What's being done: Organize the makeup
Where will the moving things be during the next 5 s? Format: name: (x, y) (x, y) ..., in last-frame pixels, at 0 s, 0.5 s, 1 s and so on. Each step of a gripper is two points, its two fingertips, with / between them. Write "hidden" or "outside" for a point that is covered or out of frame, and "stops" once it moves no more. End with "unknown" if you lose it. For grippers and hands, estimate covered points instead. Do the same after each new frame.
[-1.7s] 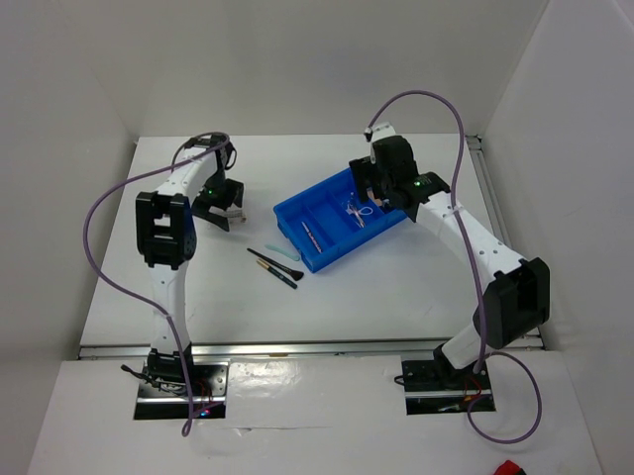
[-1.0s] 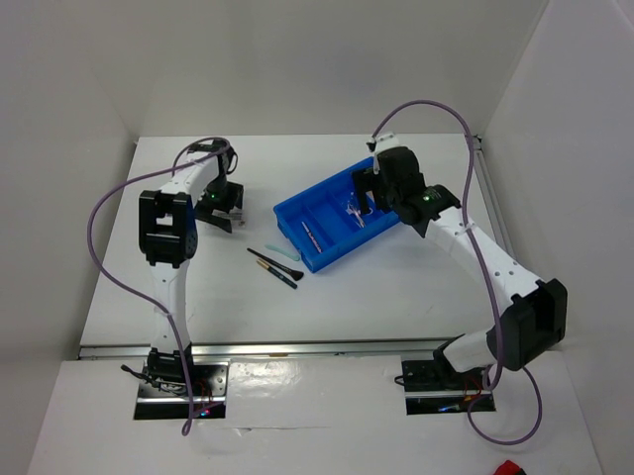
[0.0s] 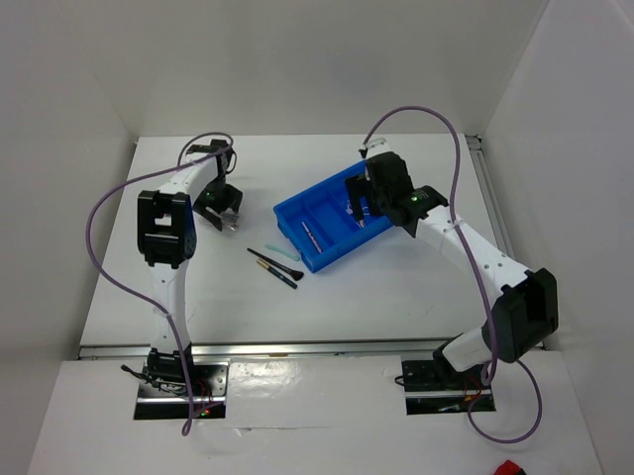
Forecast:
small clear makeup case: (225, 218) (276, 209) (322, 203) (334, 213) (335, 220) (333, 224) stops
dark green and gold makeup pencil: (276, 274) (276, 274) (276, 274) (276, 274) (276, 274) (276, 274) (276, 274) (276, 274) (275, 275) (269, 279) (282, 248)
robot's left gripper: (219, 228)/(234, 213) (240, 183)/(262, 171) (317, 208)/(341, 201) (326, 215)/(348, 205) (325, 223)/(347, 213) (327, 219)/(352, 209) (268, 240)/(278, 235) (263, 277)/(281, 268) (269, 279)/(282, 272) (272, 280)/(276, 277) (269, 230)/(274, 227)
robot's right gripper: (359, 206)/(392, 195) (365, 205)/(399, 200) (398, 187)/(432, 198) (400, 190)/(434, 202) (400, 192)/(434, 204) stops

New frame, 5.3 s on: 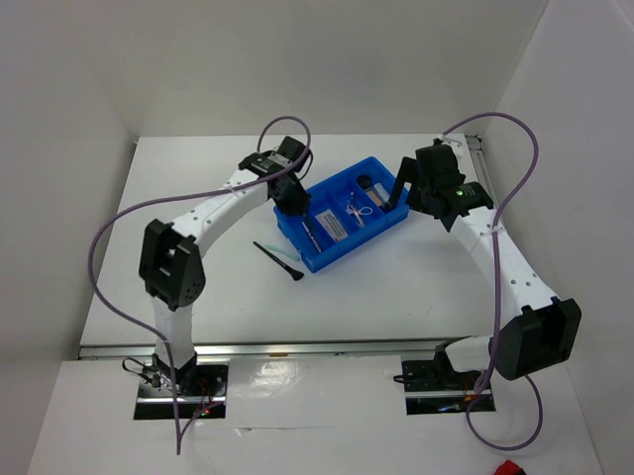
black makeup brush: (279, 262) (279, 262) (279, 262) (279, 262) (279, 262) (277, 262) (280, 245) (302, 213) (307, 226) (307, 234) (307, 234)
robot's left gripper: (300, 212)/(304, 210) (294, 225)/(316, 212) (262, 252)/(277, 242) (264, 266)/(280, 255) (268, 268)/(281, 259) (276, 264)/(281, 261) (264, 257)/(267, 255) (305, 208)/(307, 206) (296, 225)/(314, 214) (300, 197)/(317, 187) (179, 177)/(195, 163)
robot's right gripper: (399, 195)/(432, 205) (401, 195)/(434, 205) (402, 197)/(436, 208) (403, 198)/(437, 209) (403, 198)/(437, 209) (401, 199)/(435, 209) (401, 199)/(435, 209) (401, 200)/(434, 211) (404, 200)/(437, 210) (401, 200)/(434, 209) (270, 248)/(290, 239)

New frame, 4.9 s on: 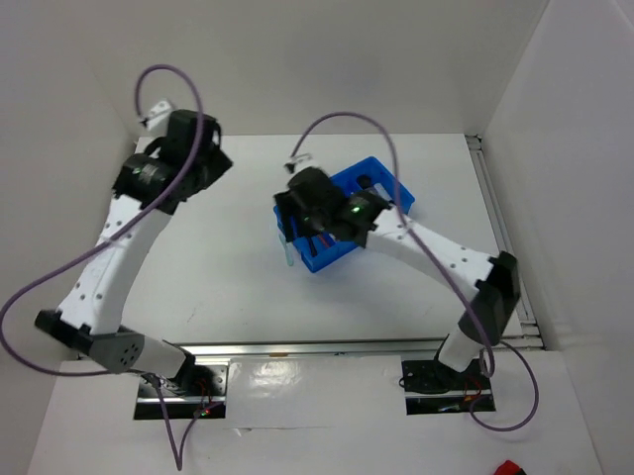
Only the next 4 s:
small clear makeup case: hidden (332, 226) (336, 223) (343, 219) (344, 219) hidden (344, 219) stops
black makeup brush: (307, 234) hidden hidden hidden hidden (318, 227) stops
light teal eyebrow razor: (286, 249) (286, 249) (286, 249) (286, 247) (280, 253) hidden hidden hidden (369, 200)
blue divided organizer tray: (343, 213) (343, 213) (348, 210) (355, 206) stops
robot's left gripper: (209, 172)/(225, 159) (149, 200)/(167, 180) (164, 211)/(184, 194) stops
robot's right gripper: (285, 228)/(310, 220) (257, 258)/(275, 250) (269, 255)/(291, 249) (280, 253)/(294, 250) (281, 254)/(284, 253) (270, 204)/(273, 202) (363, 174)/(365, 173) (363, 182)/(374, 179) (392, 148)/(423, 155)

